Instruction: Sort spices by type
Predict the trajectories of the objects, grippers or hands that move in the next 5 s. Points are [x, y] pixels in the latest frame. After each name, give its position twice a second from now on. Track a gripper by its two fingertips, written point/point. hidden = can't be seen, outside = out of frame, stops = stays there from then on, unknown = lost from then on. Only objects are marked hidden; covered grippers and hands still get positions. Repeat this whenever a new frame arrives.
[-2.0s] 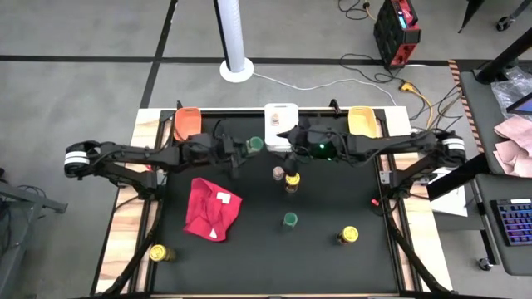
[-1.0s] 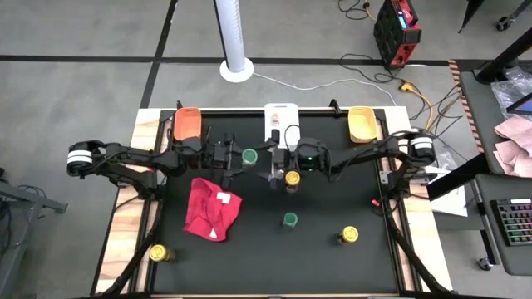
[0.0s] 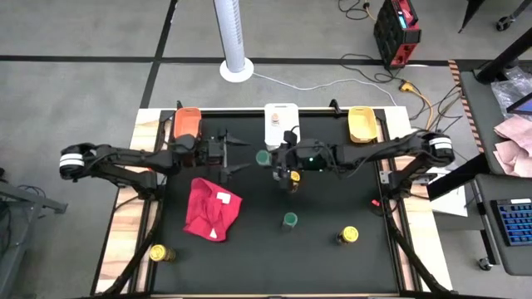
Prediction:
green-lidded spice jar: [263, 160] [261, 162] [262, 159] [261, 159] [256, 151] [252, 141] [214, 123] [199, 114] hidden hidden hidden
left gripper: [251, 145]/[251, 165] [261, 151]/[259, 171] [266, 149]/[265, 168] [266, 149]/[266, 166] [260, 142]/[262, 158] [253, 134]/[258, 147] [211, 118]/[220, 128] [195, 111]/[206, 120] [187, 109]/[199, 117] [185, 110]/[197, 118] [186, 113]/[197, 120]
right gripper: [258, 155]/[258, 168] [256, 156]/[256, 169] [257, 155]/[257, 168] [258, 152]/[258, 170] [264, 147]/[262, 167] [271, 141]/[269, 163] [279, 136]/[275, 157] [282, 134]/[278, 154] [284, 133]/[279, 153] [285, 133]/[280, 153] [292, 133]/[288, 152]

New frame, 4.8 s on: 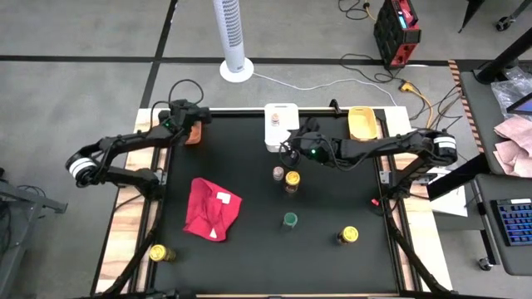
left gripper: [185, 112]/[197, 120] [186, 114]/[198, 121] [186, 114]/[198, 121] [186, 114]/[198, 121] [186, 114]/[199, 121] [185, 112]/[200, 120] [184, 110]/[201, 119] [184, 109]/[204, 120] [191, 116]/[210, 128] [200, 128]/[215, 140] [192, 132]/[207, 145]
right gripper: [285, 133]/[281, 153] [303, 133]/[298, 151] [304, 133]/[299, 151] [304, 133]/[300, 151] [305, 133]/[301, 151] [305, 133]/[301, 151] [305, 134]/[301, 152] [305, 135]/[301, 153] [304, 144]/[301, 162] [300, 159]/[300, 179] [288, 171]/[293, 191]

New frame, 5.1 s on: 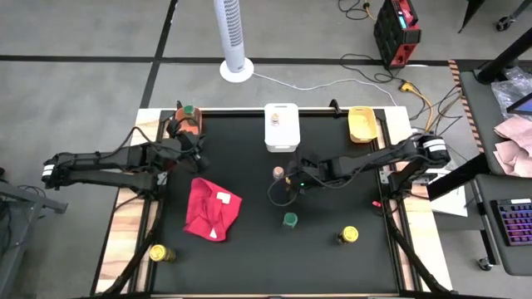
yellow-lidded spice jar: [292, 182] [292, 182] [292, 182] [310, 145] [341, 106] [352, 103] [354, 101] [356, 100] [355, 104] [357, 108] [361, 111]
left gripper: [192, 132]/[207, 145] [192, 133]/[208, 145] [192, 133]/[208, 145] [192, 130]/[208, 141] [192, 130]/[209, 139] [192, 129]/[209, 138] [192, 129]/[209, 137] [191, 128]/[209, 136] [190, 126]/[208, 134] [189, 124]/[208, 132] [188, 122]/[208, 130]
right gripper: [288, 172]/[292, 192] [286, 176]/[290, 192] [287, 178]/[290, 191] [305, 142]/[305, 155] [340, 104]/[333, 115] [352, 101]/[344, 112] [354, 100]/[345, 110] [356, 99]/[347, 109] [357, 103]/[347, 112] [360, 106]/[349, 115] [365, 110]/[355, 118]

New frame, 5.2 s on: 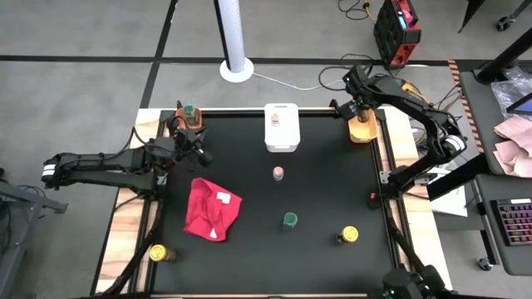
yellow-lidded spice jar: [363, 112] [356, 100] [357, 95] [358, 100] [359, 106] [359, 111] [360, 111] [362, 111] [360, 113] stops
left gripper: [188, 121]/[208, 129] [188, 121]/[208, 129] [188, 121]/[209, 129] [188, 121]/[209, 128] [188, 121]/[210, 128] [189, 120]/[211, 128] [193, 120]/[214, 129] [196, 120]/[217, 130] stops
right gripper: [367, 111]/[357, 120] [358, 99]/[348, 109] [358, 94]/[349, 104] [360, 100]/[350, 109] [362, 106]/[351, 114] [363, 111]/[353, 119] [365, 111]/[354, 119] [366, 111]/[355, 119] [364, 113]/[353, 121] stops

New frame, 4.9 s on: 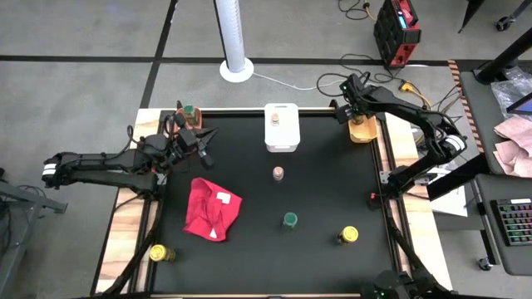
left gripper: [197, 120]/[219, 129] [197, 120]/[219, 129] [197, 120]/[219, 129] [197, 120]/[219, 129] [197, 120]/[219, 129] [197, 120]/[219, 129] [197, 120]/[219, 129] [202, 124]/[221, 136] [215, 143]/[229, 158] [234, 170]/[242, 187] [258, 193]/[257, 211]
right gripper: [362, 115]/[352, 122] [362, 115]/[352, 123] [361, 115]/[350, 123] [360, 115]/[349, 123] [361, 115]/[349, 123] [364, 112]/[346, 123] [361, 112]/[344, 125] [347, 114]/[334, 129] [314, 130]/[308, 150] [305, 145]/[301, 164] [305, 153]/[302, 166]

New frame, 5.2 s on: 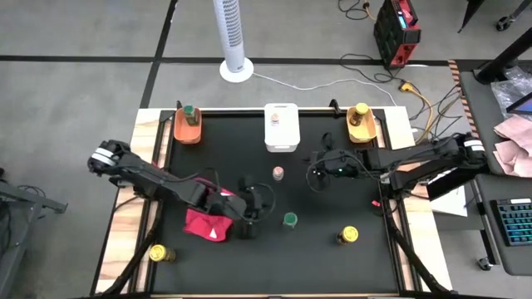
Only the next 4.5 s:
green-lidded spice jar: [289, 222] [289, 222] [289, 222] [289, 222] [285, 219] [275, 211] [244, 179] [214, 146] [198, 134] [192, 130]
left gripper: [269, 200]/[263, 218] [286, 210]/[278, 228] [294, 214]/[288, 233] [294, 218]/[288, 232] [290, 216]/[284, 230] [280, 209]/[275, 222] [248, 176]/[247, 189] [216, 143]/[220, 156] [200, 130]/[205, 143] [193, 127]/[199, 139]
right gripper: [306, 154]/[303, 164] [312, 159]/[309, 167] [313, 169]/[310, 175] [311, 174]/[309, 180] [310, 174]/[309, 180] [310, 172]/[308, 179] [310, 163]/[308, 170] [309, 155]/[307, 161] [311, 149]/[309, 155] [312, 148]/[309, 154]

